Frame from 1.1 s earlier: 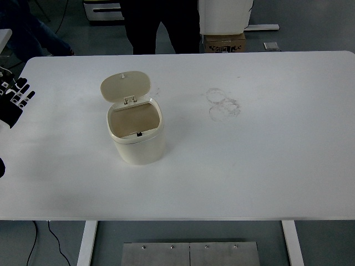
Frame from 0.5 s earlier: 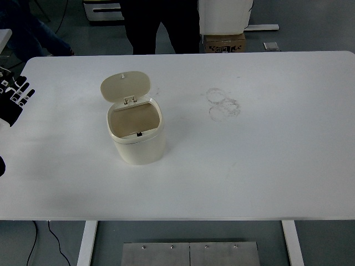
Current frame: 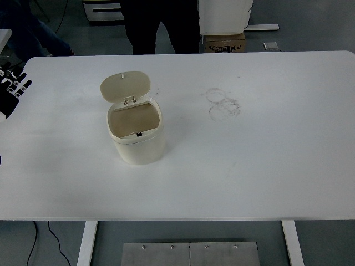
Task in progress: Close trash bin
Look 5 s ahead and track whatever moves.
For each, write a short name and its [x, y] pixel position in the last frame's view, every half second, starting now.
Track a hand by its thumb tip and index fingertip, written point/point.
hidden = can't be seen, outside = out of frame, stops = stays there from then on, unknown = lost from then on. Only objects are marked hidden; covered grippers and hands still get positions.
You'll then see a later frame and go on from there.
small cream trash bin: [135, 122] [135, 122] [135, 122] [135, 122] [135, 122] [135, 122] [135, 122] [135, 122] [135, 122] [135, 125] [136, 130]
black and white robot hand: [31, 81]/[9, 63] [43, 85]/[28, 64] [47, 61]/[33, 43] [63, 52]/[48, 28] [89, 56]/[80, 25] [109, 68]/[106, 36] [117, 85]/[120, 53] [125, 89]/[129, 57] [132, 99]/[138, 66] [139, 112]/[149, 80] [142, 124]/[152, 92]

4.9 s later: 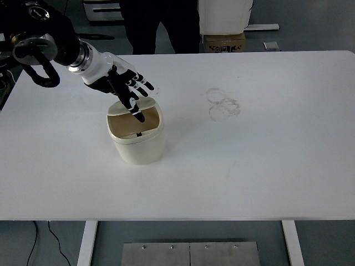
black and white robot hand: [143, 121]/[153, 89] [139, 132]/[150, 99] [145, 135]/[154, 102] [149, 135]/[161, 102] [148, 139]/[161, 106] [149, 141]/[160, 109] [149, 142]/[160, 110] [141, 126]/[150, 94] [116, 77]/[114, 50] [77, 59]/[65, 34] [46, 61]/[31, 42]

